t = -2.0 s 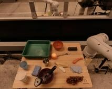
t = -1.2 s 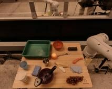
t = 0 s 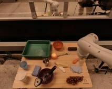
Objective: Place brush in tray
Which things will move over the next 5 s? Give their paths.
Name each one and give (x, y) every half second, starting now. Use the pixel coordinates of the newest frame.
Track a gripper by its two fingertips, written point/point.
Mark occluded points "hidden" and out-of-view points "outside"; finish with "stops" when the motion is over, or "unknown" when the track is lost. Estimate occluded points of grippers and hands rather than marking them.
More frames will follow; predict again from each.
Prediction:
robot's right gripper: (81, 64)/(77, 52) (76, 65)/(71, 53) (72, 66)/(66, 54) (70, 67)/(62, 55) (67, 67)/(58, 56) (64, 66)/(54, 56) (62, 65)/(51, 56) (58, 63)/(47, 55) (54, 61)/(43, 55) (53, 61)/(41, 55) (50, 61)/(38, 55)

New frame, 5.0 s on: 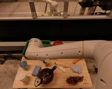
robot's right gripper: (50, 61)/(38, 55) (50, 60)/(39, 54) (52, 59)/(42, 53) (51, 57)/(44, 53) (52, 61)/(41, 55) (51, 67)/(40, 59) (49, 70)/(39, 62) (49, 73)/(40, 64) (49, 73)/(40, 64) (49, 74)/(39, 65) (49, 74)/(39, 65)

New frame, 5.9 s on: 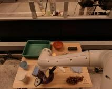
robot's right gripper: (48, 75)/(38, 66) (47, 75)/(38, 66) (47, 75)/(37, 66) (47, 76)/(38, 66) (48, 77)/(39, 67) (48, 77)/(40, 67) (49, 77)/(40, 68) (51, 76)/(41, 68) (49, 75)/(42, 70) (50, 76)/(42, 71) (49, 76)/(41, 72)

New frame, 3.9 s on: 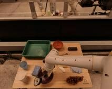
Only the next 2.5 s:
robot's right gripper: (50, 75)/(42, 70) (50, 75)/(42, 71) (49, 76)/(41, 72) (49, 76)/(41, 72) (50, 77)/(40, 72) (49, 75)/(41, 71)

